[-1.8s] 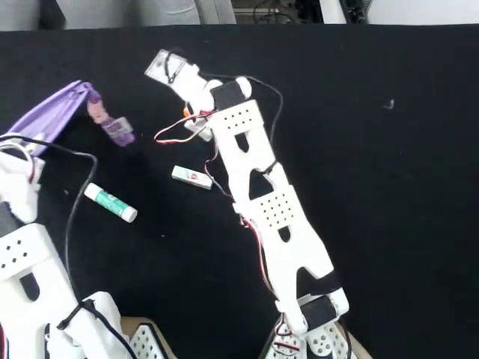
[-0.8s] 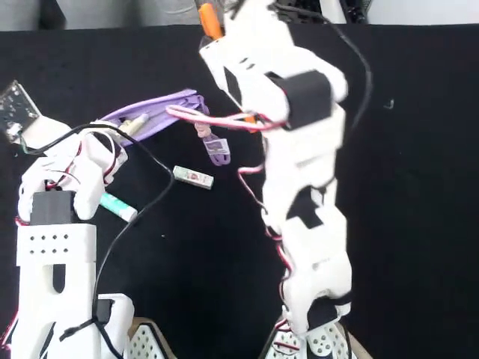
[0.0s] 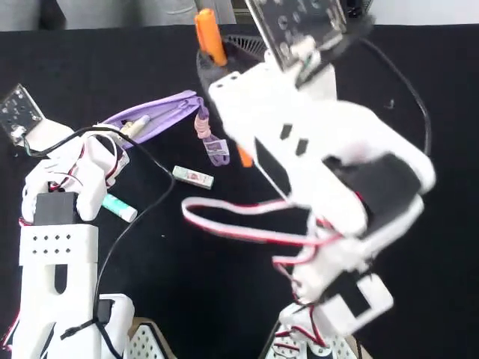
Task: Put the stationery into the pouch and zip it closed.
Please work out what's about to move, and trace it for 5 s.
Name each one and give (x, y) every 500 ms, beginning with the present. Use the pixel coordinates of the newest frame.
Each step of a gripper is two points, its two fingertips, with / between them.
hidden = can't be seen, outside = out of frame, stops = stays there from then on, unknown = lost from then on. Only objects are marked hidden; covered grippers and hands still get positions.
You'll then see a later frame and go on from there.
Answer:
purple zipper pouch: (148, 122) (148, 122) (148, 122) (148, 122) (148, 122) (148, 122) (148, 122) (148, 122) (147, 122) (135, 120) (93, 117)
orange marker: (226, 91) (226, 110) (224, 125) (216, 129) (189, 119) (170, 111) (171, 104) (159, 102) (158, 113) (125, 124) (69, 134)
left gripper: (114, 145)/(121, 150) (114, 145)/(121, 150) (114, 145)/(121, 150) (114, 145)/(121, 150) (114, 145)/(121, 150) (114, 145)/(121, 150) (114, 145)/(121, 150) (114, 145)/(121, 150) (111, 145)/(118, 150) (101, 145)/(108, 149) (64, 146)/(71, 150)
right gripper: (201, 52)/(224, 40) (199, 73)/(222, 59) (196, 93)/(219, 78) (191, 109)/(213, 91) (168, 103)/(190, 88) (150, 99)/(173, 86) (153, 104)/(181, 91) (146, 100)/(166, 91) (149, 97)/(178, 77) (141, 112)/(173, 81) (127, 113)/(160, 81)

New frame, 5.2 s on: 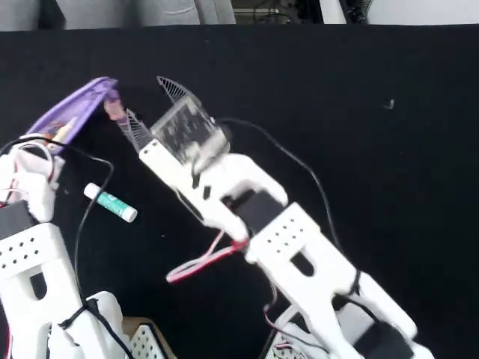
purple zipper pouch: (70, 117) (9, 126) hidden hidden hidden hidden hidden (16, 96) (54, 108) (91, 120) (108, 126)
orange marker: (46, 138) hidden hidden hidden hidden hidden hidden hidden hidden (79, 144) (79, 144)
green and white glue stick: (111, 203) (111, 203) (111, 203) (111, 203) (111, 204) (121, 168) (132, 131) (145, 100) (160, 76) (175, 52) (189, 33)
left gripper: (43, 147)/(50, 151) outside outside outside outside outside outside outside outside (72, 150)/(79, 154) (73, 150)/(80, 154)
right gripper: (122, 107)/(157, 76) (133, 127)/(157, 100) (121, 171)/(140, 144) (106, 207)/(120, 183) (106, 212)/(115, 194) (116, 175)/(127, 160) (126, 139)/(139, 126) (138, 109)/(153, 97) (153, 87)/(170, 76) (168, 65)/(186, 55) (178, 47)/(201, 36)

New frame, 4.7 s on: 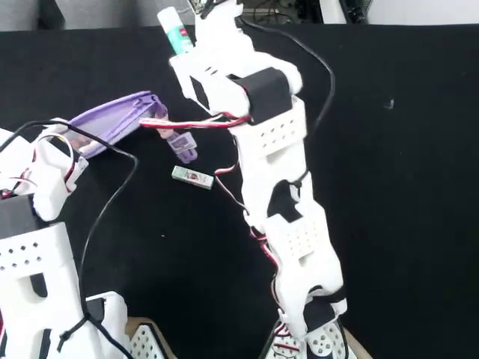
purple zipper pouch: (106, 125) (108, 127) (109, 127) (109, 127) (109, 127) (109, 127) (109, 127) (123, 125) (128, 124) (128, 123) (125, 121)
green and white glue stick: (181, 42) (194, 27) (187, 34) (167, 55) (147, 76) (139, 89) (139, 95) (136, 111) (133, 116) (131, 117) (132, 113)
left gripper: (72, 150)/(79, 154) (73, 150)/(80, 155) (74, 150)/(81, 155) (74, 150)/(81, 155) (74, 150)/(81, 155) (74, 150)/(81, 155) (74, 150)/(81, 155) (86, 149)/(93, 154) (91, 149)/(98, 153) stops
right gripper: (174, 57)/(192, 47) (181, 41)/(206, 29) (174, 48)/(201, 34) (157, 71)/(183, 55) (140, 95)/(164, 76) (132, 105)/(154, 86) (130, 106)/(150, 88) (126, 119)/(146, 101) (123, 124)/(143, 107) stops

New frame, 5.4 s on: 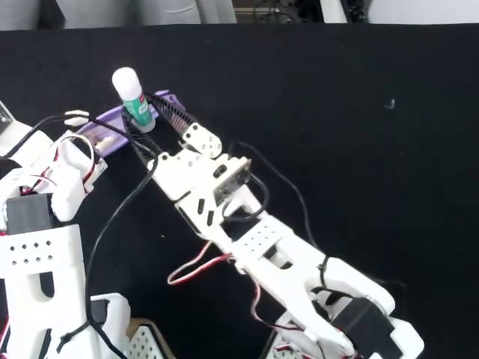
purple zipper pouch: (124, 125) (129, 124) (127, 125) (121, 127) (116, 128) (107, 128) (100, 127) (96, 126) stops
orange marker: (93, 141) (95, 140) (92, 140) (88, 141) (85, 142) (79, 144) (73, 145) (68, 145) (64, 144) stops
green and white glue stick: (134, 99) (127, 95) (132, 99) (152, 111) (126, 129) (109, 133) (103, 131) (96, 131) (91, 132) stops
left gripper: (92, 149)/(99, 153) (93, 149)/(100, 153) (89, 150)/(96, 154) (85, 150)/(92, 155) (83, 150)/(90, 155) (76, 151)/(82, 155) (69, 151)/(75, 155) (63, 150)/(70, 155) (59, 150)/(66, 154) stops
right gripper: (123, 108)/(144, 93) (115, 102)/(136, 87) (117, 104)/(140, 87) (120, 103)/(149, 78) (111, 100)/(140, 75) (118, 83)/(147, 59) (142, 93)/(170, 70) (169, 126)/(193, 103) (190, 157)/(209, 134) (187, 179)/(201, 154) (186, 184)/(198, 161)

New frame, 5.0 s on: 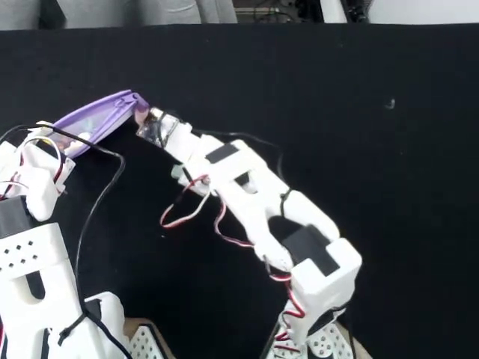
purple zipper pouch: (93, 125) (93, 125) (93, 125) (93, 125) (93, 125) (94, 126) (101, 123) stops
eraser in pale green sleeve: (192, 177) (195, 185) (195, 187) (220, 156) (202, 118) (171, 80) (118, 104) (111, 122) (107, 118) (104, 109) (116, 101)
left gripper: (59, 150)/(66, 154) (59, 150)/(66, 154) (59, 150)/(66, 154) (59, 150)/(66, 154) (59, 150)/(66, 154) (60, 150)/(67, 155) (71, 147)/(78, 152) stops
right gripper: (186, 184)/(198, 161) (189, 191)/(196, 176) (189, 193)/(195, 178) (213, 162)/(222, 148) (195, 127)/(208, 114) (165, 94)/(182, 80) (112, 114)/(127, 97) (103, 133)/(119, 114) (100, 127)/(116, 112) (97, 116)/(113, 103) (100, 111)/(127, 90)

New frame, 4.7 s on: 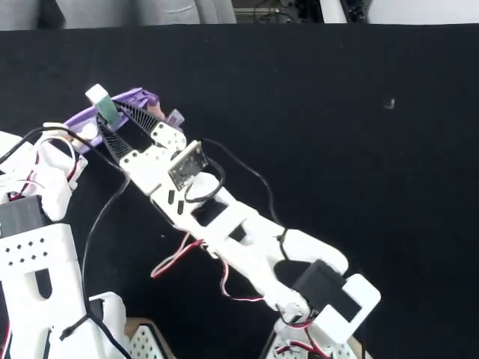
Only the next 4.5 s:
purple zipper pouch: (103, 121) (103, 125) (100, 124) (98, 123) (95, 121) (94, 117) stops
eraser in pale green sleeve: (103, 105) (125, 98) (129, 105) (118, 113) (104, 122) (81, 135) stops
left gripper: (71, 147)/(78, 151) (70, 147)/(77, 152) (68, 147)/(75, 152) (67, 146)/(74, 151) (65, 145)/(72, 150) (61, 143)/(68, 147) stops
right gripper: (97, 114)/(112, 100) (103, 110)/(136, 84) (104, 106)/(137, 78) (103, 104)/(130, 78) (101, 103)/(120, 80) (127, 88)/(145, 67) (174, 120)/(194, 103) (159, 150)/(176, 132) (157, 129)/(174, 111) (156, 127)/(169, 111)

